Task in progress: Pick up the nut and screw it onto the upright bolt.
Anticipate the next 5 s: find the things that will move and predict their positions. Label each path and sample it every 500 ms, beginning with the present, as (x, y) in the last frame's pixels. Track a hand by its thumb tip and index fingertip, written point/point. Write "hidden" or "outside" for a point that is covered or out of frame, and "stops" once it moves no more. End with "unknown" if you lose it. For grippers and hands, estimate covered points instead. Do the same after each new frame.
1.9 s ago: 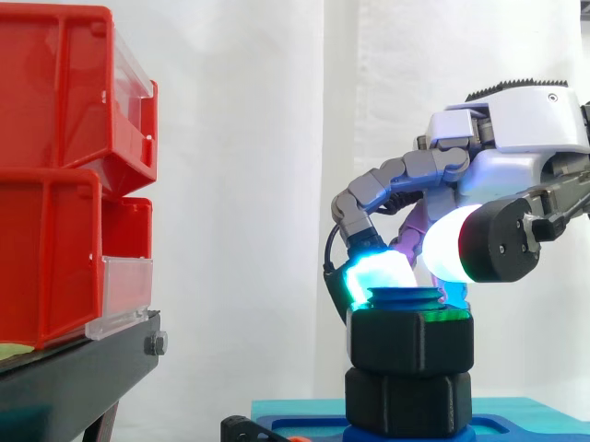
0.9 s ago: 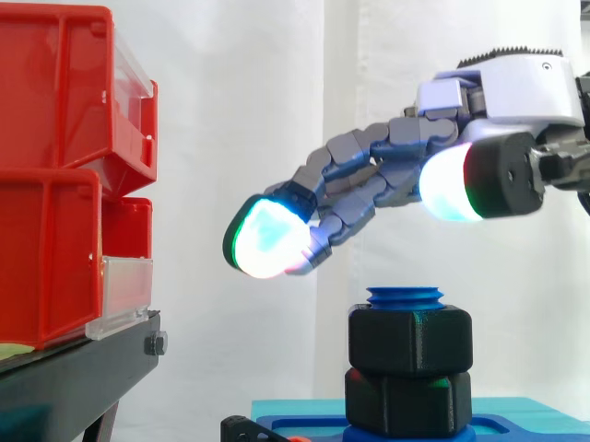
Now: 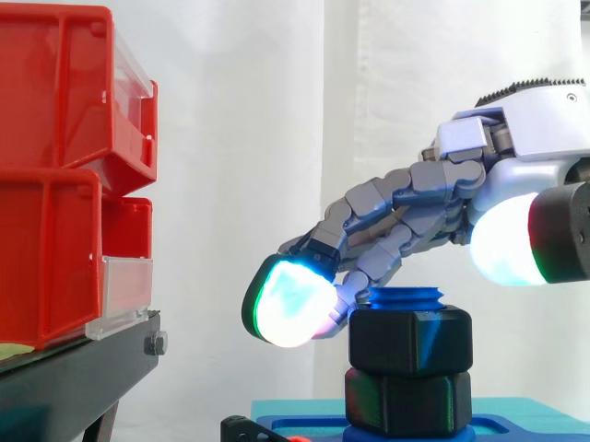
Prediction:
robot hand with glowing fingertips: (472, 241)/(278, 343) (495, 308)/(290, 360) (484, 345)/(312, 367) (469, 274)/(330, 370) (441, 197)/(348, 350) (449, 192)/(393, 331) (441, 157)/(367, 298) (429, 124)/(316, 267) (424, 153)/(281, 284) (428, 194)/(277, 316) (432, 213)/(300, 337)

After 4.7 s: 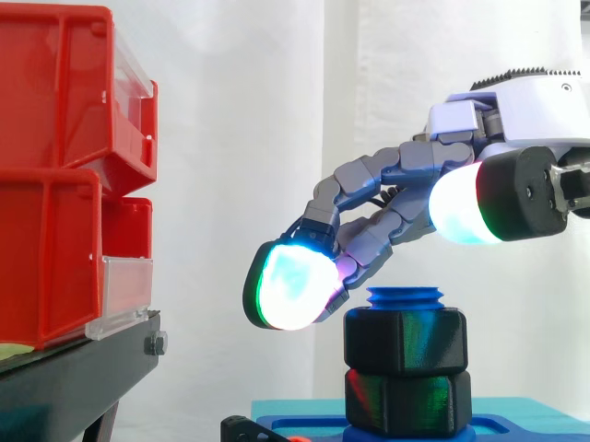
robot hand with glowing fingertips: (431, 206)/(283, 327) (432, 217)/(311, 343) (429, 215)/(340, 342) (420, 194)/(372, 317) (411, 172)/(404, 291) (409, 165)/(356, 288) (408, 157)/(309, 285) (422, 191)/(313, 319) (425, 199)/(311, 328) (421, 198)/(301, 333) (417, 203)/(301, 345)

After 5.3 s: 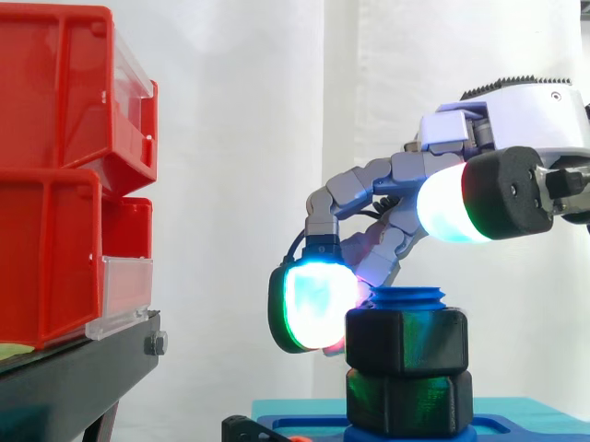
robot hand with glowing fingertips: (419, 206)/(312, 349) (413, 204)/(328, 342) (406, 201)/(345, 335) (405, 183)/(386, 313) (405, 171)/(322, 306) (414, 179)/(284, 312) (424, 191)/(286, 332) (427, 199)/(298, 342) (430, 206)/(310, 351) (433, 221)/(320, 361) (438, 251)/(328, 377)

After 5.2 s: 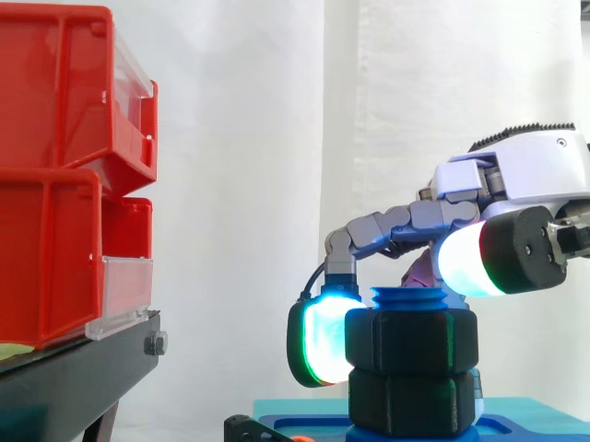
robot hand with glowing fingertips: (440, 263)/(332, 384) (447, 276)/(335, 392) (451, 283)/(336, 397) (448, 275)/(338, 398) (448, 277)/(344, 401) (473, 292)/(380, 387) (495, 254)/(384, 335) (508, 180)/(355, 263) (555, 127)/(435, 234) (588, 41)/(527, 166) (588, 175)/(585, 271)

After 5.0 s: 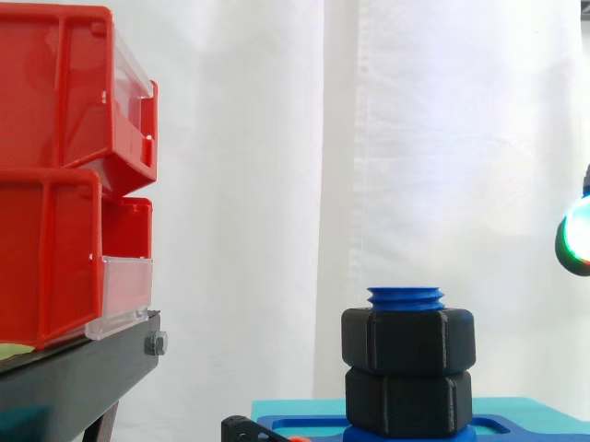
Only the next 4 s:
robot hand with glowing fingertips: (588, 175)/(585, 271) (588, 221)/(588, 317) (588, 221)/(588, 318) (588, 219)/(588, 317) (588, 216)/(588, 313) stops

